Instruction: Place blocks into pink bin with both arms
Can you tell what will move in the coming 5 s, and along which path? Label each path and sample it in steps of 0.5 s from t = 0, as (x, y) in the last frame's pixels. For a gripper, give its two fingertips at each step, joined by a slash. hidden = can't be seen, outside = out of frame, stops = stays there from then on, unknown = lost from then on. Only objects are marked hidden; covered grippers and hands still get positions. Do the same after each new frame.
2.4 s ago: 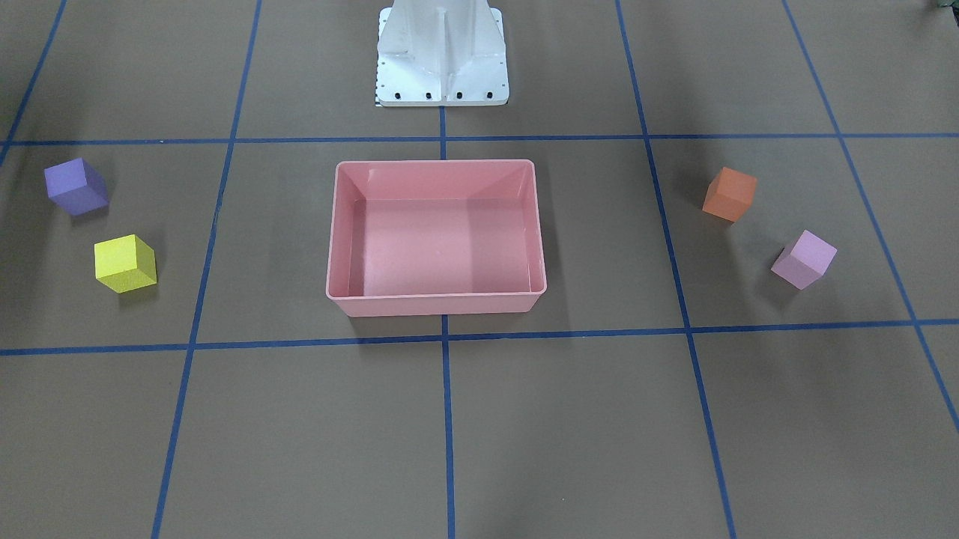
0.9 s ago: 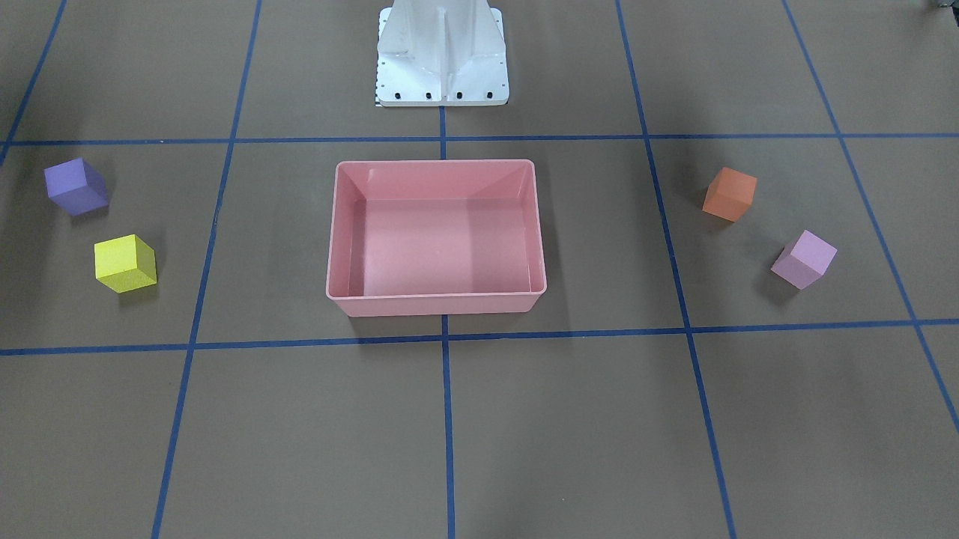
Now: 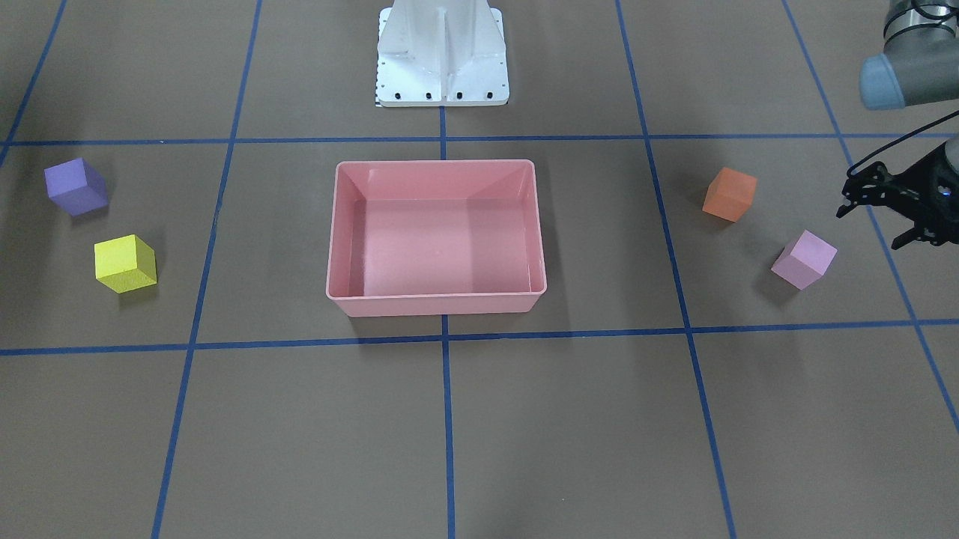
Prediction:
pink block: (805, 259) (805, 259) (805, 259) (804, 260) (755, 258) (660, 252) (564, 247) (490, 234) (465, 239) (455, 251) (451, 256)
robot's left gripper: (892, 245)/(841, 216) (869, 264)/(821, 233) (848, 266)/(802, 236) (832, 270)/(788, 242) (814, 270)/(783, 250) (761, 286)/(731, 273) (592, 253)/(562, 246) (492, 230)/(460, 227) (506, 220)/(452, 213) (651, 203)/(594, 189) (818, 233)/(758, 208)
robot's right gripper: outside outside outside outside outside outside outside outside outside (21, 237)/outside (118, 248)/(53, 259)

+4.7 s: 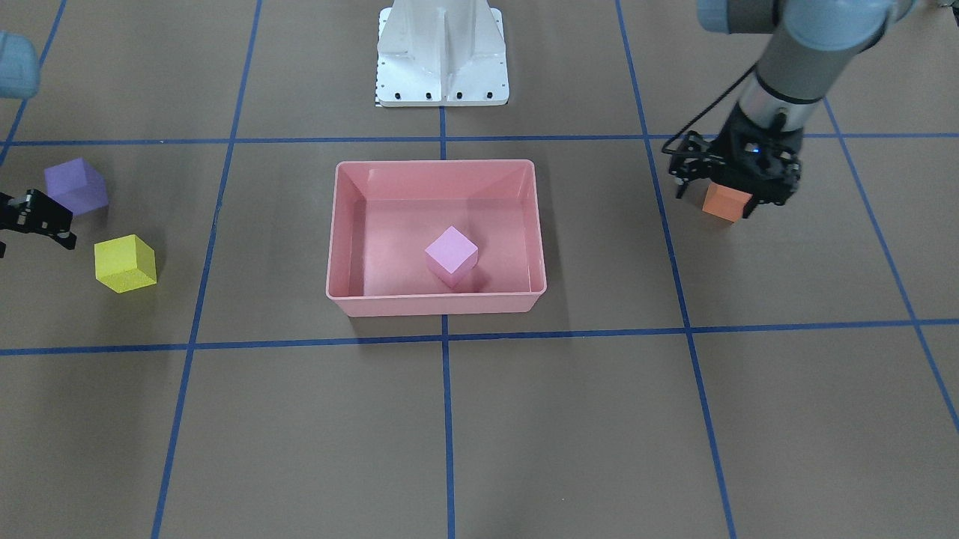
yellow block: (124, 264) (124, 264) (124, 264) (143, 264) (166, 265) (250, 250) (337, 235) (402, 227) stops
robot's left gripper: (733, 215)/(674, 197) (849, 243)/(791, 214) (862, 247)/(804, 217) (863, 247)/(805, 216) (864, 245)/(806, 215) (863, 244)/(805, 216) (860, 247)/(802, 219) (861, 265)/(803, 239) (863, 237)/(808, 216) (817, 196)/(767, 179) (773, 188)/(724, 174)
robot's right gripper: (68, 244)/(2, 251) (135, 247)/(72, 260) (143, 249)/(82, 261) (145, 255)/(88, 266) (179, 258)/(142, 266) (289, 247)/(256, 250) (387, 203)/(353, 202) (417, 194)/(363, 190) (376, 210)/(316, 206) (280, 224)/(214, 230) (196, 228)/(133, 239)

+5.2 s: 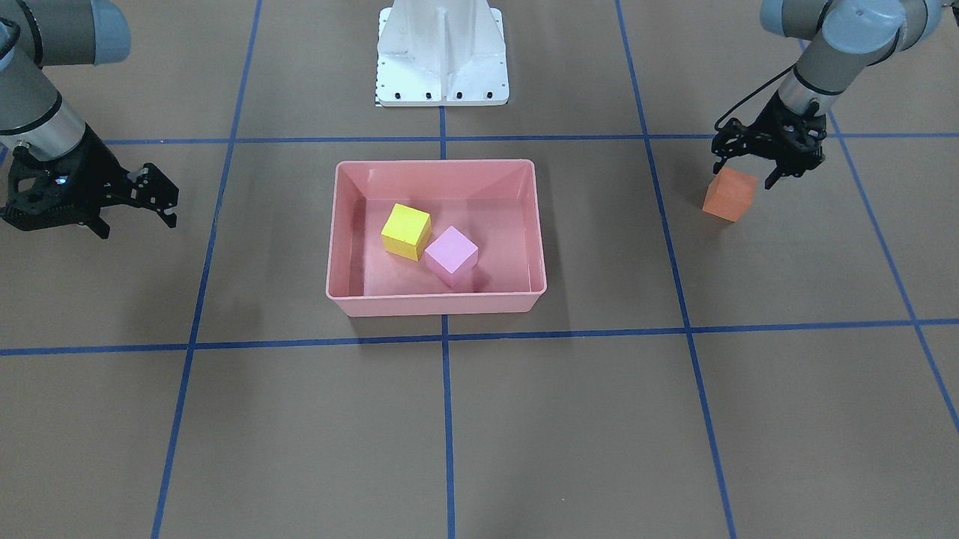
orange block: (730, 195) (730, 195) (713, 192) (669, 185) (616, 178) (535, 173) (485, 197) (470, 216) stops
robot's left gripper: (765, 187)/(718, 173) (760, 199)/(713, 185) (749, 209)/(706, 196) (716, 200)/(683, 189) (620, 188)/(581, 181) (535, 179)/(495, 174) (522, 178)/(468, 174) (547, 181)/(490, 174) (654, 204)/(597, 190) (745, 224)/(689, 203) (762, 231)/(707, 208)
robot's right gripper: (174, 226)/(112, 236) (167, 224)/(105, 234) (165, 224)/(103, 233) (141, 220)/(79, 229) (51, 202)/outside (29, 205)/outside (30, 198)/outside (30, 193)/outside (45, 182)/outside (67, 175)/(10, 188) (84, 176)/(29, 188)

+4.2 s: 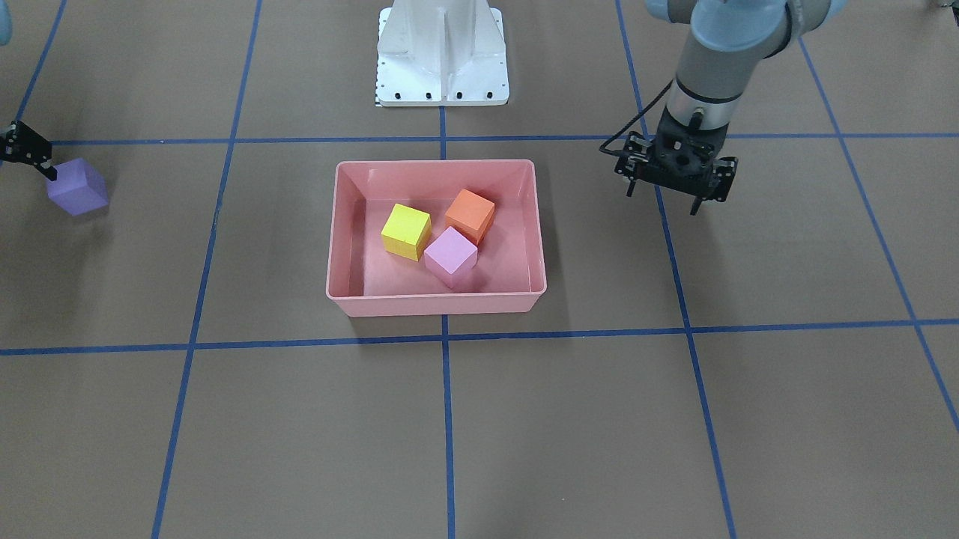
purple block: (76, 186) (74, 186) (72, 186) (72, 186) (104, 203) (144, 217) (226, 215) (309, 213) (355, 220) (362, 236) (369, 253)
robot's left gripper: (689, 213)/(632, 196) (757, 228)/(702, 206) (762, 231)/(707, 208) (762, 230)/(707, 208) (762, 231)/(707, 210) (759, 230)/(703, 211) (761, 229)/(705, 213) (765, 230)/(710, 214) (767, 233)/(711, 217) stops
robot's right gripper: (53, 179)/outside (73, 176)/(17, 188) (91, 175)/(36, 188) (101, 176)/(46, 188) (112, 184)/(76, 194) (163, 215)/(127, 223) (252, 211)/(210, 214) (358, 201)/(316, 199) (376, 223)/(336, 218) (387, 223)/(330, 216) (363, 230)/(301, 224)

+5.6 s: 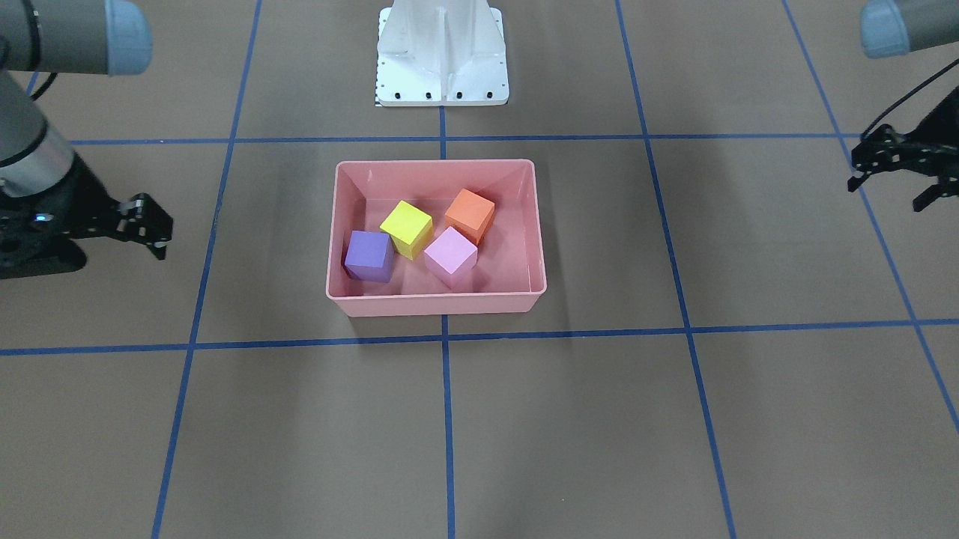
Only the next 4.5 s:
robot's left gripper: (909, 209)/(848, 191) outside/(952, 156) outside outside outside outside stops
robot's right gripper: (167, 255)/(92, 262) outside outside outside stops

